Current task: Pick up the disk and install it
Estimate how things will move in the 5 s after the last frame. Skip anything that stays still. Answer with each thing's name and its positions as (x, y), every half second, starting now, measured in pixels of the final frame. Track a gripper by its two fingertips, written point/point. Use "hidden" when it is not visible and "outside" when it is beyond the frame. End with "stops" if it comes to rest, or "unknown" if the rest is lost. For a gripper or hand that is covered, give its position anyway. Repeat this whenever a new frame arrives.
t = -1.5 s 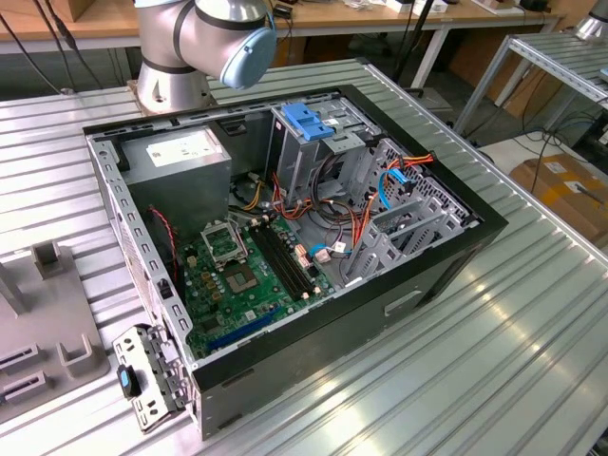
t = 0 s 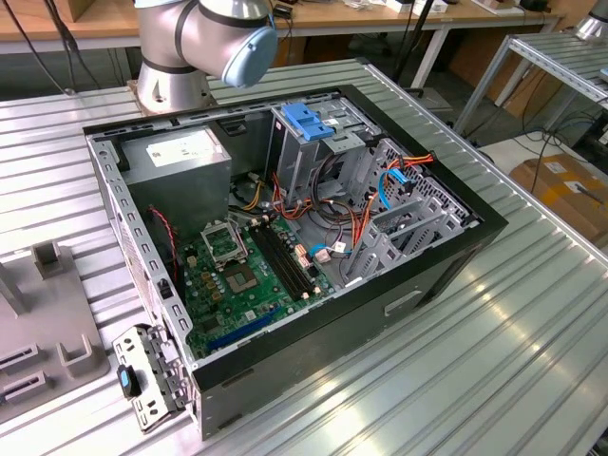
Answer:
hard disk in blue caddy: hidden hidden hidden (0, 96) (1, 95) (2, 93) (3, 91) (4, 89) stops

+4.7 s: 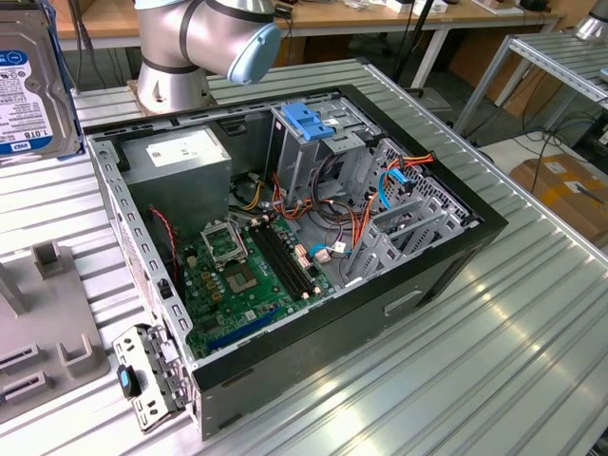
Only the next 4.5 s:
hard disk in blue caddy: (8, 87) (8, 85) (8, 84) (8, 84) (11, 83) (19, 82) (28, 81) (35, 80) (41, 79) (47, 78)
gripper: outside outside outside outside outside outside (0, 32)/(6, 46) (7, 31)/(13, 46) (14, 31)/(20, 45) (20, 30)/(26, 45)

